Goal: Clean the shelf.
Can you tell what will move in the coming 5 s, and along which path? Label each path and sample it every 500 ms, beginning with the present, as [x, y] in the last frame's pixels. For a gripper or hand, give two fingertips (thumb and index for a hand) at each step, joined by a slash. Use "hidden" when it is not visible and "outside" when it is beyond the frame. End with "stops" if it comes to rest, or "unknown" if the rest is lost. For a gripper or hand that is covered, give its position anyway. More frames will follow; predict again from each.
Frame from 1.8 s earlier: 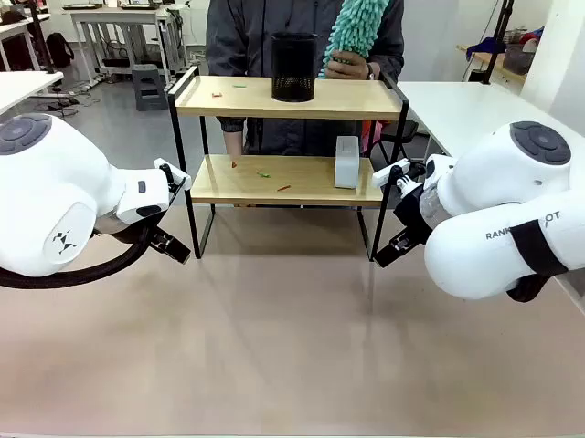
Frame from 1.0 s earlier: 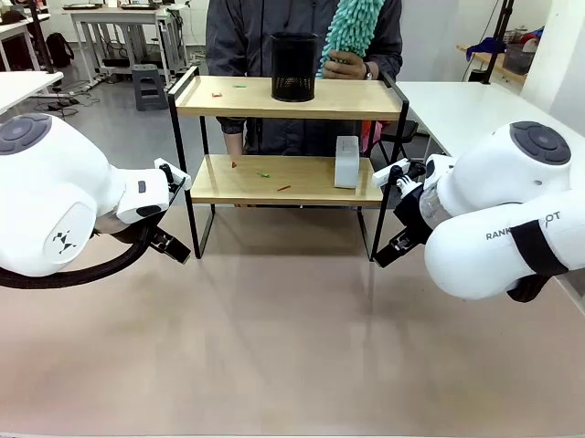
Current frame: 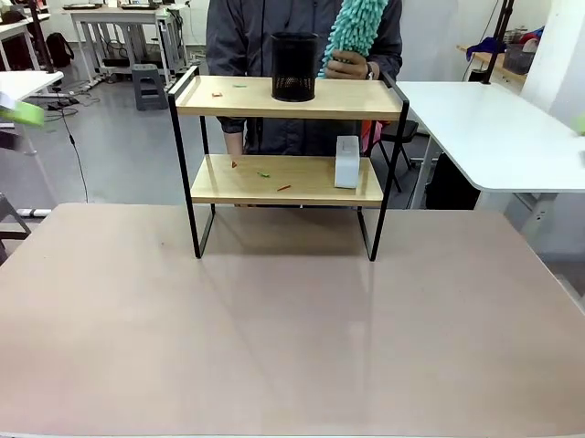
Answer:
teal microfiber duster: [357, 20] [407, 68] [449, 108] [460, 113] [467, 116] [467, 116] [462, 117] [459, 117] [458, 116] [505, 102] [553, 95]
hand on the left: [250, 193]/[249, 207] [251, 193]/[249, 207] [251, 193]/[250, 207] [252, 193]/[250, 207] [252, 193]/[250, 207] [252, 193]/[250, 207] [252, 193]/[250, 207] [252, 193]/[250, 207] [255, 193]/[254, 207] [261, 193]/[259, 207] [265, 193]/[263, 207]
hand on the right: [342, 50]/[331, 54] [383, 74]/[383, 81] [417, 94]/[427, 103] [423, 97]/[434, 105] [426, 98]/[439, 105] [426, 97]/[439, 105] [423, 98]/[436, 105] [421, 98]/[433, 105] [423, 98]/[435, 104] [406, 146]/[415, 156] [389, 194]/[393, 209]
robot's left gripper: [41, 126]/[24, 148] outside outside outside stops
robot's right gripper: outside/[580, 127] outside outside outside [576, 119]/[578, 63] [501, 141]/[495, 92] [485, 140]/[481, 98] [475, 124]/[475, 118] [475, 124]/[474, 117] [488, 117]/[487, 110] outside

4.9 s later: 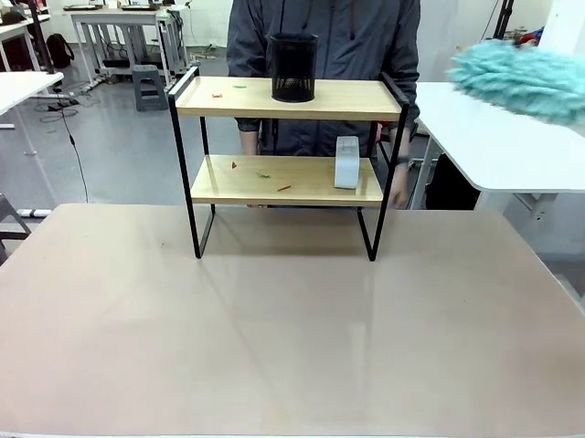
teal microfiber duster: [551, 89] [561, 120] [569, 145] [569, 145] [569, 145] [557, 177] [453, 221] [427, 202] [398, 175] [345, 170] [303, 174]
white digital clock: [346, 162] [346, 162] [346, 162] [346, 162] [337, 127] [329, 39] [328, 27] [332, 20] [344, 15] [358, 18] [369, 18]
hand on the left: [265, 193]/[263, 207] outside outside [243, 192]/[242, 206] [244, 192]/[244, 207] [248, 193]/[248, 207] outside outside [250, 192]/[248, 206] [259, 192]/[258, 206] [267, 192]/[265, 206]
hand on the right: [389, 194]/[393, 209] outside outside [330, 153]/[361, 168] [318, 124]/[343, 142] [317, 41]/[324, 40] [313, 27]/[319, 17] [317, 19]/[323, 9] [328, 10]/[335, 1] [342, 9]/[349, 0] [353, 8]/[360, 0]
robot's right gripper: outside outside outside outside outside outside [536, 262]/[533, 263] [487, 241]/[483, 241] [435, 198]/[430, 197] [365, 194]/[359, 192] [322, 206]/[317, 204]

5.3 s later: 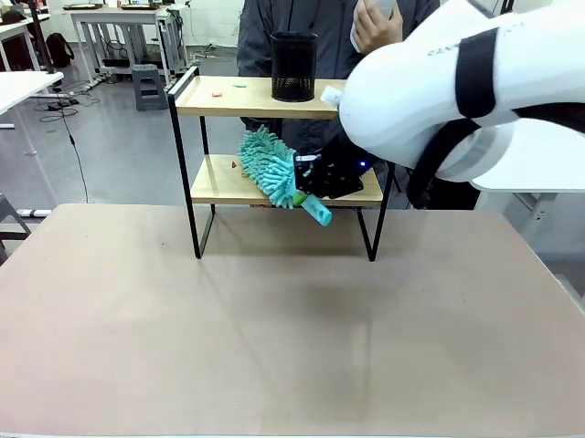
teal microfiber duster: [280, 174] [260, 175] [304, 201] [393, 201] [408, 190] [398, 192] [362, 183] [311, 165] [271, 172] [253, 193] [308, 207]
small red clip: [234, 164] [216, 167] hidden [197, 192] [197, 192] [197, 192] [197, 192] [197, 192] [197, 192] hidden [192, 286]
small green clip: [245, 174] hidden [235, 267] stops
robot's right gripper: [300, 203]/[295, 202] [286, 206]/[280, 204] [351, 216]/[347, 215] [482, 230]/[482, 227] [485, 226]/[485, 222] [486, 229]/[485, 225] [425, 214]/[423, 211] [353, 188]/[349, 185] [310, 194]/[305, 191] [297, 210]/[292, 208] [365, 223]/[361, 221]

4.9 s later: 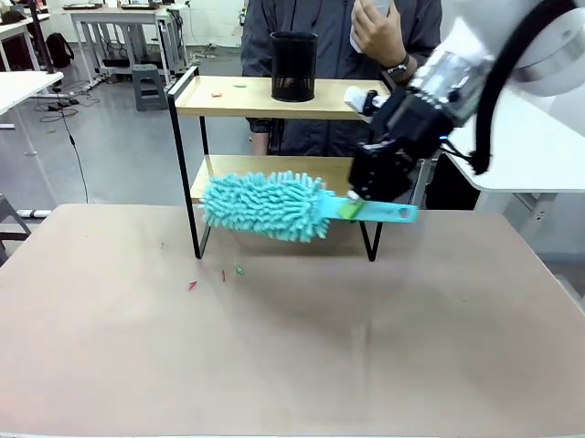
teal microfiber duster: [297, 207] [353, 205] [478, 172] [582, 185] [579, 182] [578, 181] [578, 181] [532, 62] [434, 68] [378, 82] [356, 75]
white digital clock: [370, 18] [370, 17] [360, 38] [332, 113] [339, 140] [344, 156] stops
black mesh pen holder: [293, 67] [293, 67] [293, 67] [293, 67] [293, 67] [294, 67] [305, 16] [299, 1] [293, 6] [294, 9] [298, 9]
hand on the left: [272, 190]/[268, 206] [271, 190]/[267, 206] [270, 190]/[265, 206] [269, 190]/[265, 206] [268, 191]/[263, 206] [266, 192]/[261, 206] [260, 192]/[258, 206] [249, 192]/[249, 206] outside outside outside
hand on the right: [355, 7]/[361, 0] [355, 6]/[360, 0] [346, 26]/[351, 24] [317, 91]/[324, 112] [305, 56]/[306, 72] [305, 36]/[311, 42] [301, 10]/[316, 14] [289, 2]/[301, 2] [282, 4]/[294, 4] [283, 6]/[294, 7] [287, 7]/[297, 9]
robot's right gripper: [348, 220]/[344, 218] [429, 221]/[427, 216] outside outside outside outside outside outside/[583, 88] [435, 91]/[428, 92] [432, 105]/[426, 106] [417, 73]/[410, 75]

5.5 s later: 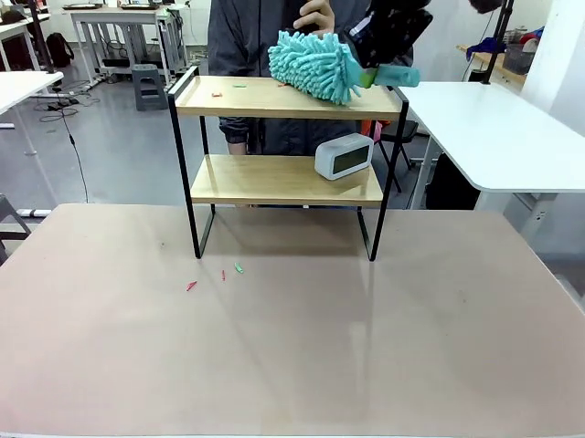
teal microfiber duster: [334, 68] [307, 75] [302, 89] [325, 120] [415, 135] [505, 149] [526, 154] [529, 157] [531, 159] [531, 159] [573, 43]
black mesh pen holder: [303, 8] [305, 7] [306, 5] [306, 4] [305, 4] [305, 5] [299, 25] [292, 49] [288, 63] stops
small orange clip: [217, 95] [217, 95] hidden [204, 296] stops
small green clip: [239, 86] [232, 87] hidden [208, 291] stops
small orange clip: [283, 84] [244, 91] hidden [239, 261] stops
hand on the left: [252, 193]/[252, 207] [254, 193]/[254, 207] [255, 193]/[254, 207] [255, 193]/[254, 207] [255, 192]/[254, 207] [254, 192]/[253, 206] [253, 192]/[252, 206] [251, 192]/[250, 206] [252, 192]/[251, 206] [263, 192]/[259, 206] [271, 190]/[265, 206]
hand on the right: [291, 7]/[300, 11] [293, 5]/[304, 11] [294, 5]/[304, 11] [294, 5]/[304, 11] [295, 5]/[306, 11] [295, 5]/[308, 11] [316, 36]/[326, 45] [343, 75]/[348, 88] [364, 138]/[369, 156] [373, 183]/[376, 199] [383, 192]/[385, 208]
robot's right gripper: [371, 82]/[365, 84] [353, 91]/[348, 93] [379, 99]/[377, 101] [439, 113]/[443, 115] [467, 122]/[469, 123] [571, 208]/[569, 208] [542, 210]/[538, 208] [563, 202]/[559, 200] [562, 203]/[558, 202] [562, 203]/[558, 202] outside

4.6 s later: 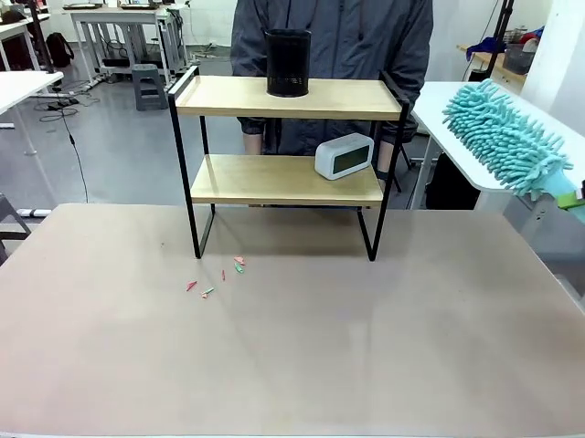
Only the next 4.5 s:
teal microfiber duster: [531, 159] [583, 14] [510, 58] [445, 110] [393, 174] [377, 158] [364, 134] [366, 132] [354, 130] [336, 126]
hand on the left: [266, 192]/[261, 206] [272, 190]/[266, 206] [262, 191]/[259, 206] [255, 192]/[253, 206] [253, 192]/[252, 207] outside outside outside outside [252, 193]/[249, 206]
hand on the right: [374, 190]/[377, 204] [385, 193]/[388, 209] [376, 191]/[378, 206] [370, 190]/[373, 204] outside outside outside outside outside outside
robot's left gripper: outside outside [45, 3]/[95, 62] [73, 26]/[116, 78] [187, 69]/[209, 108] [244, 124]/[258, 145] [250, 153]/[263, 164] [256, 162]/[263, 169] [259, 170]/[261, 172] [236, 157]/[239, 160]
robot's right gripper: [562, 204]/[558, 202] outside [582, 154]/outside [536, 177]/[540, 179] [517, 164]/[525, 165] [502, 141]/[509, 140] [492, 128]/[499, 126] [493, 133]/[499, 131] [484, 125]/[531, 109] [529, 82]/[555, 52]

